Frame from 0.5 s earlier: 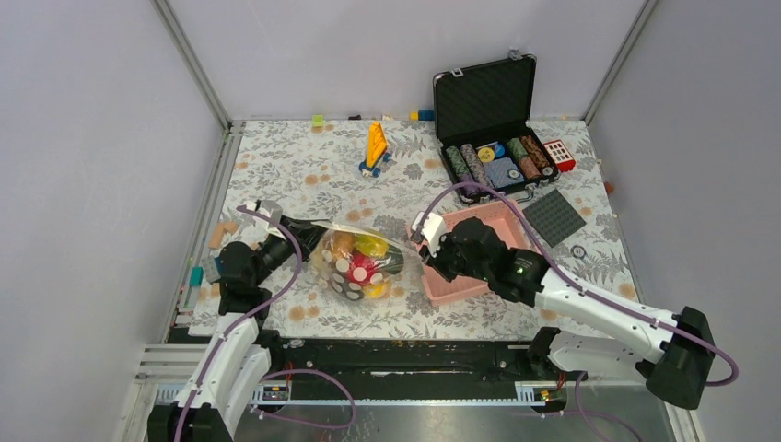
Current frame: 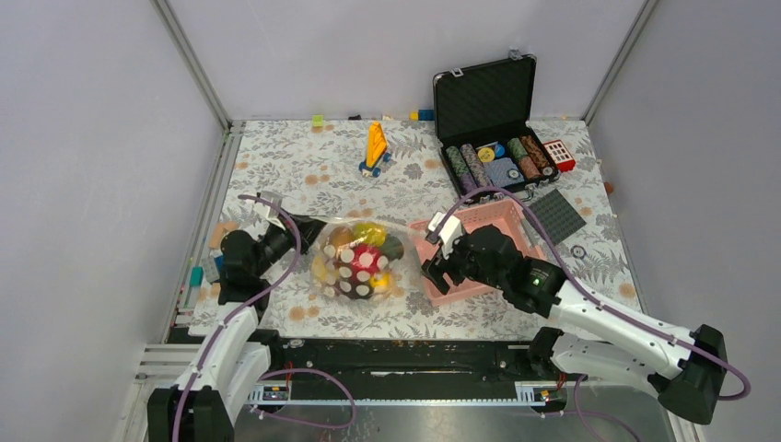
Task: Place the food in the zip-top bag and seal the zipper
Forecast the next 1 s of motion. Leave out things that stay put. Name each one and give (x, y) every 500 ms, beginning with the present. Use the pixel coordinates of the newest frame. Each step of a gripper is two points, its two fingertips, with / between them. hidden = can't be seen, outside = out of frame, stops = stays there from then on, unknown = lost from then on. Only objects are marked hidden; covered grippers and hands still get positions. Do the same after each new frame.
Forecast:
polka-dot zip-top bag with toy food: (358, 260) (342, 243) (328, 232)
left gripper: (326, 220)/(323, 226) (283, 193)/(302, 203) (254, 188)/(283, 202)
right gripper: (445, 292)/(426, 265) (474, 266)/(483, 263) (508, 259)/(530, 269)

